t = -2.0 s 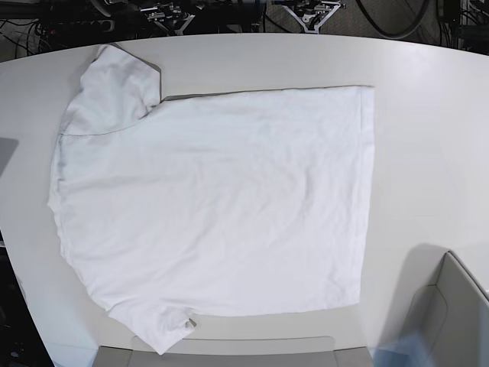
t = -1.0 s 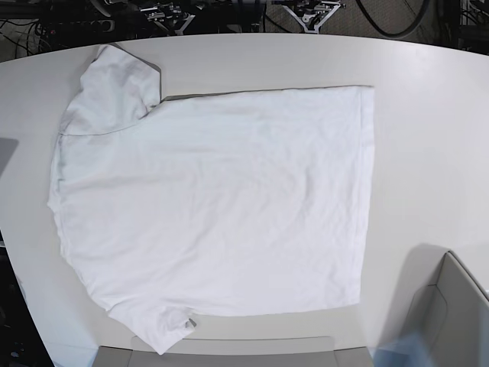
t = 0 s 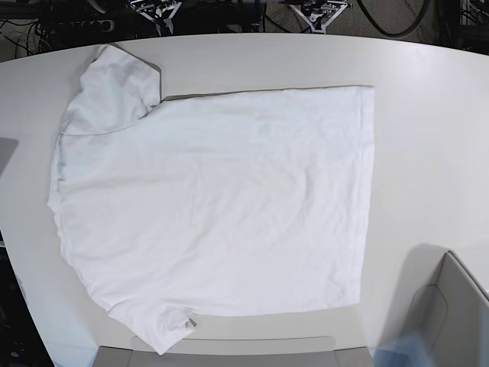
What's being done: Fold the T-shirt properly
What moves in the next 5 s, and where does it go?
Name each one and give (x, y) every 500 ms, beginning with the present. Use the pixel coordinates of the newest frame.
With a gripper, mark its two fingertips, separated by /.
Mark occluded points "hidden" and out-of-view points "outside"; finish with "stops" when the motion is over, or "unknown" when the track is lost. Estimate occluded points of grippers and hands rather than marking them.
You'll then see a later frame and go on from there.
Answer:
robot's left gripper: (305, 3)/(305, 3) (318, 3)/(318, 3) (317, 13)/(317, 13) (319, 25)/(318, 25) (324, 2)/(323, 2) (359, 5)/(359, 5) (404, 93)/(403, 93) (412, 149)/(412, 149) (396, 148)/(390, 148) (392, 139)/(386, 139) (388, 130)/(376, 131)
robot's right gripper: (162, 3)/(162, 3) (163, 1)/(163, 1) outside outside outside outside (147, 50)/(147, 50) (152, 97)/(151, 97) (98, 102)/(80, 99) (94, 63)/(81, 57) (96, 79)/(85, 73)

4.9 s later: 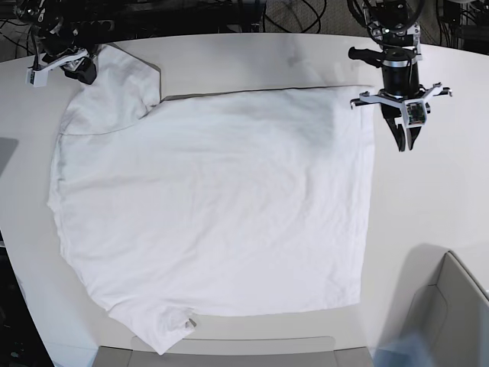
white T-shirt: (209, 197) (209, 197) (209, 198) (209, 199) (216, 203) (223, 206) (228, 212) (230, 218) (232, 223) stops
robot's left gripper: (392, 139)/(384, 139) (406, 100)/(399, 106) (367, 95)/(359, 100) (343, 89)/(342, 89) (377, 74)/(376, 75) (382, 108)/(381, 108) (388, 146)/(387, 147) (388, 172)/(387, 173) (391, 194)/(390, 195) (383, 204)/(382, 205) (410, 207)/(402, 212)
robot's right gripper: (90, 78)/(79, 72) (104, 78)/(92, 73) (108, 80)/(96, 75) (118, 85)/(116, 84) (93, 82)/(92, 82) (78, 106)/(78, 106) (92, 151)/(91, 151) (106, 191)/(105, 191) (115, 215)/(115, 215) (114, 225)/(113, 225) (115, 240)/(97, 241)

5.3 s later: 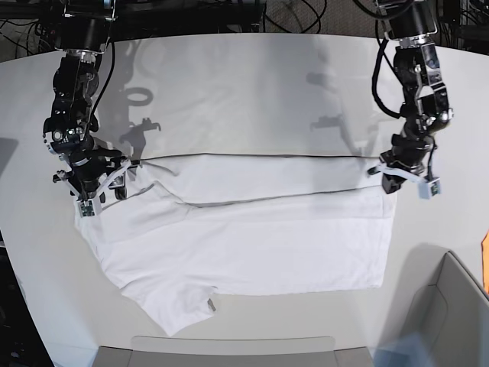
white T-shirt: (231, 227) (231, 227) (226, 222) (237, 189) (244, 177) (243, 164) (242, 144) (243, 142) (244, 137) (244, 131) (244, 131)
robot's left gripper: (374, 188)/(372, 189) (340, 176)/(339, 176) (353, 142)/(353, 141) (367, 90)/(367, 90) (368, 154)/(367, 154) (357, 109)/(356, 108) (362, 95)/(362, 95) (357, 131)/(357, 131) (358, 129)/(358, 129) (356, 129)/(356, 129) (352, 130)/(352, 130)
robot's right gripper: (118, 197)/(100, 198) (110, 182)/(105, 182) (92, 166)/(91, 166) (101, 137)/(101, 137) (108, 182)/(108, 182) (132, 148)/(131, 148) (120, 129)/(119, 129) (111, 202)/(111, 202) (108, 143)/(108, 143) (109, 238)/(91, 242) (132, 223)/(115, 226)

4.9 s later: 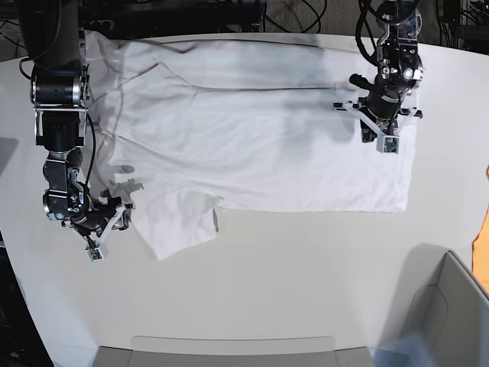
white T-shirt: (244, 131) (245, 131) (245, 131) (245, 131) (246, 131) (248, 135) (251, 139) (258, 135) (261, 125) (258, 115) (254, 106)
robot's left gripper: (354, 130)/(354, 130) (351, 135)/(350, 135) (419, 206)/(404, 207) (414, 198)/(401, 198) (393, 190)/(381, 189) (395, 198)/(394, 198) (397, 195)/(396, 195) (415, 185)/(414, 185) (416, 166)/(415, 166) (425, 153)/(423, 153) (430, 135)/(429, 135)
robot's right gripper: (121, 225)/(104, 228) (154, 220)/(138, 225) (153, 220)/(137, 225) (153, 219)/(137, 225) (154, 219)/(138, 225) (146, 238)/(145, 238) (152, 248)/(151, 248) (134, 216)/(133, 217) (124, 184)/(123, 184) (105, 162)/(104, 162) (108, 131)/(107, 131)

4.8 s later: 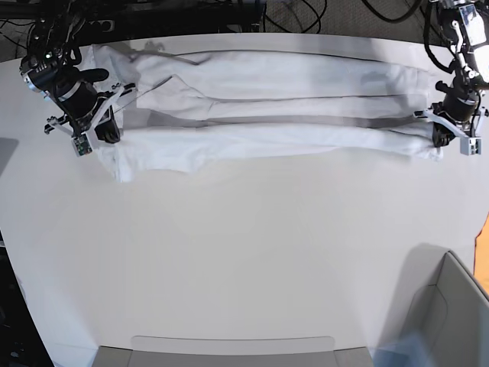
white T-shirt: (256, 108) (251, 103) (248, 100) (248, 100) (246, 101) (227, 102) (259, 113) (265, 114) (246, 114) stops
robot's left gripper: (427, 137)/(426, 137) (427, 118)/(426, 118) (429, 103)/(421, 102) (427, 100)/(414, 99) (415, 94)/(403, 94) (369, 89)/(366, 88) (437, 111)/(434, 112) (429, 131)/(426, 131) (361, 121)/(357, 120) (328, 124)/(324, 124) (313, 123)/(302, 122)
robot's right gripper: (110, 141)/(109, 141) (102, 110)/(101, 110) (106, 95)/(105, 95) (112, 99)/(98, 103) (115, 99)/(101, 103) (114, 101)/(100, 105) (113, 122)/(99, 125) (111, 123)/(97, 126) (114, 121)/(100, 124) stops

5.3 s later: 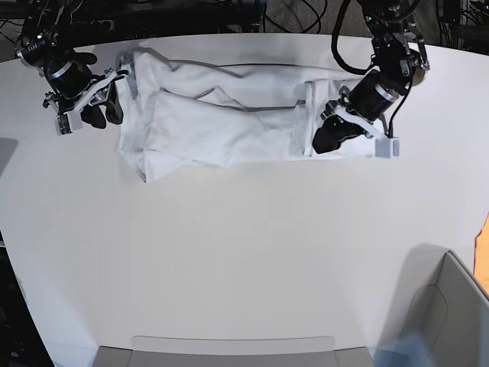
white T-shirt: (244, 114) (244, 114) (254, 118) (264, 122) (261, 137) (193, 163) (173, 178) (204, 184) (221, 183) (230, 178) (235, 175)
robot's left gripper: (310, 140)/(306, 140) (342, 136)/(341, 137) (341, 136)/(341, 136) (341, 131)/(340, 131) (340, 127)/(340, 127) (340, 117)/(340, 117) (340, 111)/(339, 111) (340, 108)/(340, 108) (339, 100)/(338, 101) (339, 101)/(338, 101) (283, 137)/(283, 137)
robot's right gripper: (115, 121)/(101, 123) (109, 112)/(99, 112) (155, 112)/(146, 112) (189, 129)/(179, 132) (199, 157)/(196, 159) (93, 167)/(89, 167) (141, 205)/(138, 207) (210, 196)/(208, 199) (248, 182)/(242, 191) (294, 173)/(280, 188) (140, 219)/(140, 219)

